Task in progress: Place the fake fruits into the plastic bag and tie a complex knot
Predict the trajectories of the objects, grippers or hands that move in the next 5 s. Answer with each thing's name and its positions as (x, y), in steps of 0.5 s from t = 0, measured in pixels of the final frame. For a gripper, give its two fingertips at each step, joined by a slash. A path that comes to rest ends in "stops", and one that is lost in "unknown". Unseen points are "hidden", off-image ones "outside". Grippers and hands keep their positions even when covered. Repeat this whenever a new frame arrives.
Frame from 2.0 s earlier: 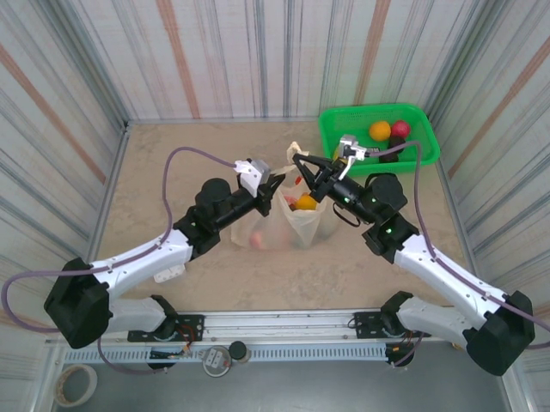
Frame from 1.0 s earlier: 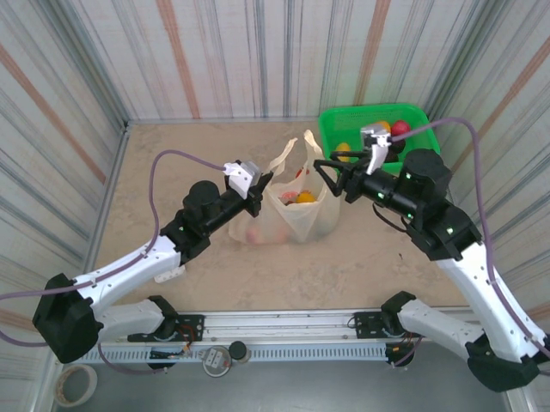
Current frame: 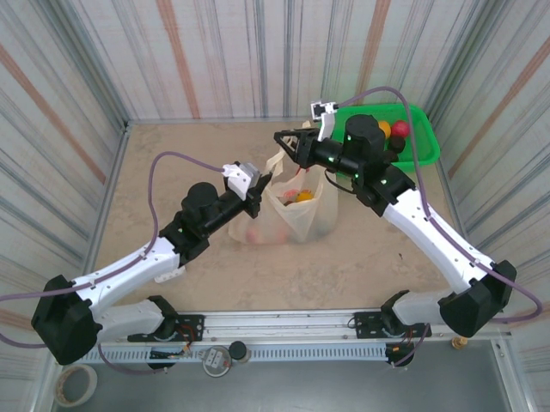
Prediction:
robot's left gripper: (270, 175)/(271, 175) (253, 162)/(274, 180) (262, 153)/(282, 176) (271, 154)/(285, 169) (279, 164)/(279, 164) (270, 164)/(270, 164) (262, 162)/(262, 162) stops
robot's right gripper: (276, 136)/(282, 135) (273, 128)/(273, 127) (271, 127)/(272, 127) (269, 128)/(270, 127) (272, 127)/(272, 127) (279, 130)/(290, 123) (320, 148)/(339, 125) (327, 159)/(341, 139) (319, 158)/(330, 139) (304, 157)/(316, 141) (314, 161)/(330, 140)

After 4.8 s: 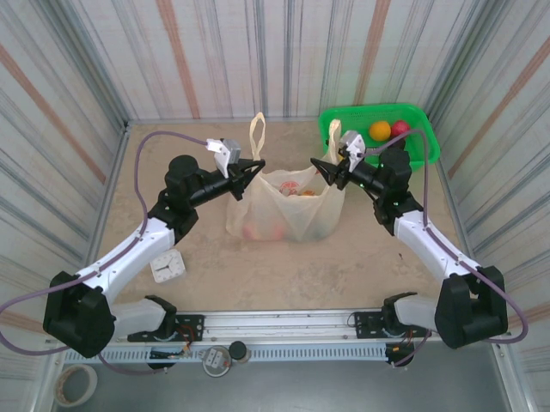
translucent plastic bag of fruit: (287, 201) (287, 201) (287, 200) (280, 205) (276, 210) (275, 213) stops
robot's left gripper: (263, 163)/(263, 163) (263, 163)/(263, 163) (263, 163)/(263, 163) (273, 161)/(274, 161) (284, 177)/(285, 179) (283, 175)/(286, 184) (284, 178)/(285, 179) (284, 178)/(284, 178) (287, 186)/(287, 186) stops
robot's right gripper: (312, 159)/(326, 143) (321, 162)/(334, 139) (324, 152)/(328, 144) (298, 164)/(298, 163) (289, 170)/(289, 170) (284, 179)/(284, 179) (281, 185)/(281, 185) (290, 182)/(297, 164) (267, 161)/(276, 144) (261, 156)/(261, 156) (274, 147)/(279, 137)

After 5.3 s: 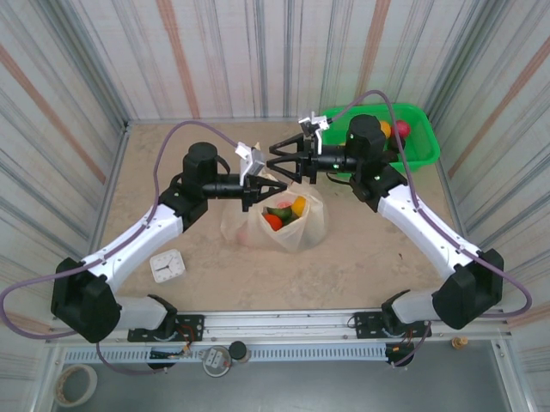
robot's right gripper: (268, 163)/(271, 150) (255, 173)/(256, 162) (254, 166)/(254, 166) (266, 163)/(266, 163) (280, 170)/(280, 170) (281, 165)/(281, 165) (283, 168)/(284, 168) (285, 174)/(291, 163) (295, 154)/(295, 154) (300, 184)/(300, 184) (277, 206)/(277, 206)

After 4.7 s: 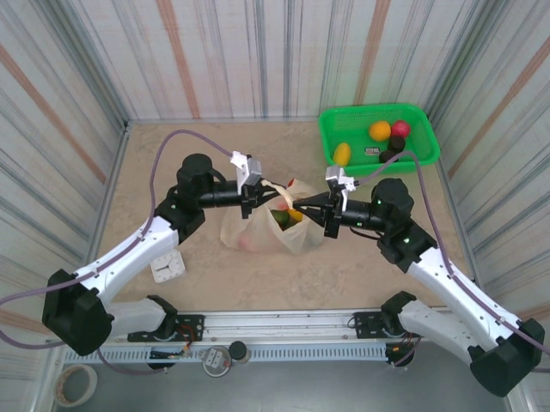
robot's left gripper: (283, 189)/(284, 189) (282, 189)/(282, 190) (280, 186)/(280, 187) (278, 185)/(280, 189) (276, 189)/(278, 193) (275, 188)/(279, 196) (276, 183)/(278, 188) (278, 186)/(278, 186) (278, 188)/(278, 189) (278, 198)/(278, 198) (279, 201)/(279, 201)
robot's right gripper: (294, 206)/(294, 205) (274, 199)/(275, 199) (277, 193)/(277, 192) (277, 192)/(277, 192) (278, 192)/(278, 191) (277, 193)/(277, 193) (272, 197)/(272, 197) (271, 204)/(277, 193) (301, 197)/(305, 187) (286, 205)/(288, 183) (275, 207)/(275, 196)

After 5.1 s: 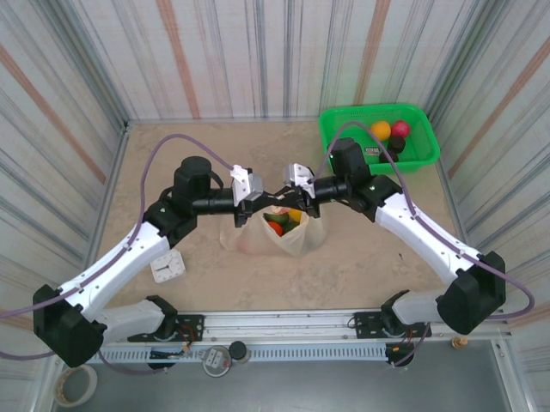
robot's left gripper: (279, 201)/(279, 201) (272, 189)/(276, 209) (255, 163)/(262, 174) (271, 191)/(276, 204) (273, 192)/(277, 208) (276, 197)/(278, 212) (278, 201)/(279, 205) stops
robot's right gripper: (274, 204)/(273, 198) (274, 198)/(274, 198) (275, 195)/(275, 195) (274, 195)/(274, 195) (274, 196)/(274, 195) (274, 197)/(274, 196) (271, 198)/(271, 197) (282, 204)/(287, 185) (291, 210)/(297, 202) (266, 226)/(279, 218) (263, 222)/(269, 219)

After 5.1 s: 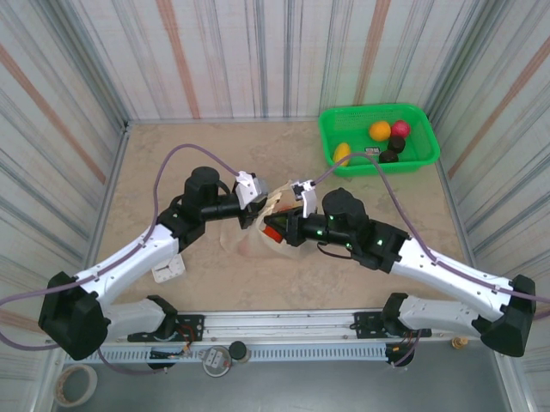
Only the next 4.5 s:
robot's left gripper: (278, 200)/(278, 200) (278, 200)/(278, 201) (268, 191)/(268, 191) (247, 180)/(247, 180) (232, 183)/(233, 183) (239, 167)/(240, 167) (236, 170)/(252, 182) (187, 155)/(223, 169) (163, 185)/(194, 188) (170, 197)/(198, 199)
robot's right gripper: (266, 220)/(268, 219) (274, 218)/(274, 218) (289, 229)/(289, 229) (333, 231)/(334, 231) (344, 242)/(344, 242) (345, 220)/(345, 220) (338, 216)/(354, 218) (353, 181)/(388, 181) (362, 185)/(395, 183) (364, 200)/(391, 201)

